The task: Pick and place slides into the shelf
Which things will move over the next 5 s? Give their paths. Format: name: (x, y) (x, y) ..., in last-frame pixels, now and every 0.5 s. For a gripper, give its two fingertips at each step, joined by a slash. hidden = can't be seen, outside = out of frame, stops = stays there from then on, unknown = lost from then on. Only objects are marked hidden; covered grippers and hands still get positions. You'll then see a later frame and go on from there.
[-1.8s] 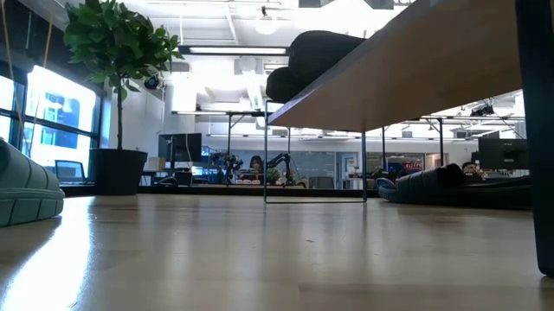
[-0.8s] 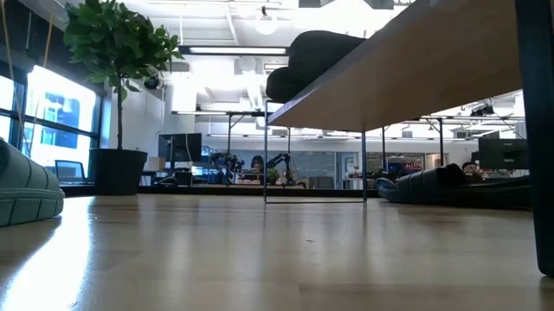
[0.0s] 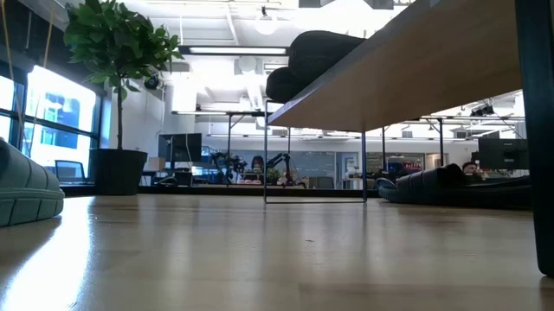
green slide sandal: hidden hidden hidden hidden (151, 26) (145, 80) (170, 111) (193, 125) (204, 140) (217, 162) (239, 186)
green slide sandal: (19, 187) (38, 190) (45, 192) stops
black robot gripper: outside outside outside outside outside (194, 90)/(201, 85) (221, 124)/(228, 119) (238, 129)/(244, 123) (242, 137)/(249, 131) (242, 146)/(251, 139) (232, 130)/(242, 127)

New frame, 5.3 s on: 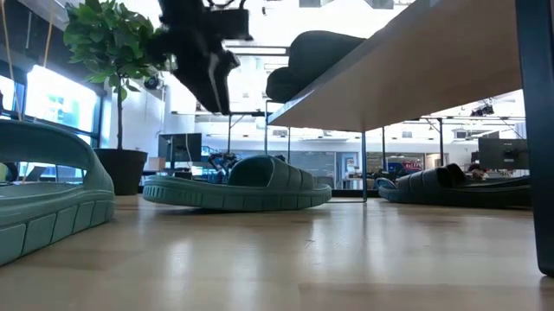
green slide sandal: (239, 186) (239, 186) (239, 186) (240, 186) (251, 187) (268, 187) (278, 187) stops
black robot gripper: (217, 112)/(228, 115) (145, 63)/(153, 64) (144, 107)/(151, 109) (140, 178)/(146, 178) (152, 190)/(158, 189) (169, 187)/(174, 186) (167, 177)/(172, 176) (127, 123)/(133, 122) (77, 71)/(83, 70) outside outside

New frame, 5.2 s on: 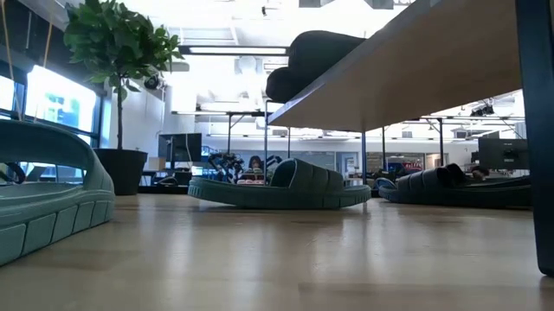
green slide sandal: (45, 192) (45, 192) (45, 192) (45, 192) (46, 192) (49, 162) (54, 99) hidden hidden hidden hidden

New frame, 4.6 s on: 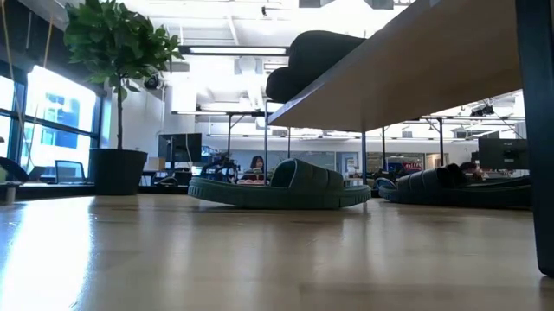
green slide sandal: hidden hidden hidden (119, 51) (121, 117) (180, 150) (217, 164) (234, 181) (241, 191) stops
black slide sandal: (293, 86) (293, 86) (293, 86) (293, 86) (293, 86) (296, 86) (303, 87) stops
black robot gripper: outside outside outside outside (170, 102)/(180, 92) (234, 134)/(243, 125) (266, 150)/(275, 141) (274, 161)/(288, 149) (263, 156)/(284, 140) (221, 121)/(238, 111) (139, 84)/(146, 85)

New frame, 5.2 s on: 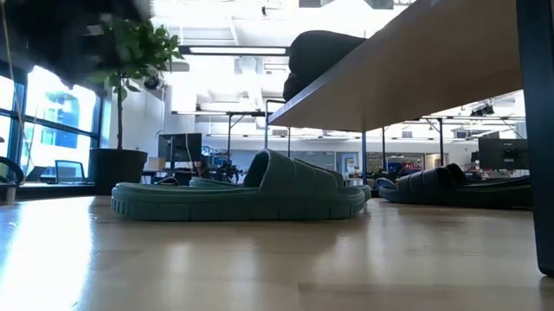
green slide sandal: (281, 187) (281, 187) (281, 187) (281, 187) (281, 187) (281, 187) (281, 187) (281, 187) (281, 187) (281, 187) (294, 187)
green slide sandal: (241, 191) (241, 191) (241, 191) (271, 191) (301, 191) (311, 191) (316, 191) (330, 191) (335, 191) stops
black robot gripper: (67, 86)/(74, 86) (45, 160)/(54, 158) (100, 200)/(108, 198) (145, 195)/(152, 192) (189, 189)/(196, 187) (197, 192)/(203, 189) (196, 197)/(202, 194) (210, 196)/(216, 193) (208, 196)/(213, 193) (189, 198)/(194, 195) (200, 190)/(205, 187)

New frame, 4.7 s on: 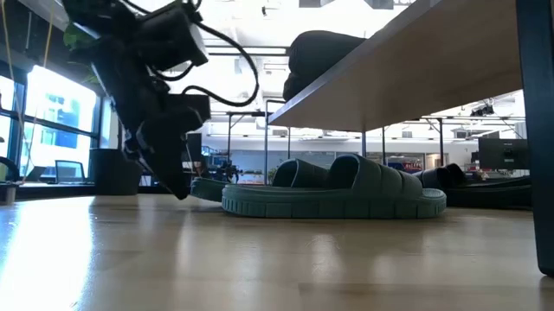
green slide sandal: (281, 187) (303, 187) (315, 187) stops
green slide sandal: (335, 191) (335, 191) (335, 191) (335, 191) (335, 191) (335, 191) (337, 191) (350, 191) (360, 191) stops
black robot gripper: (181, 200)/(186, 196) (213, 184)/(218, 181) (228, 181)/(233, 177) (225, 173)/(230, 170) (193, 177)/(198, 175) (200, 190)/(206, 187) (215, 198)/(221, 194) (234, 201)/(240, 196) (234, 198)/(240, 194) (223, 193)/(229, 190) (227, 188)/(232, 184)

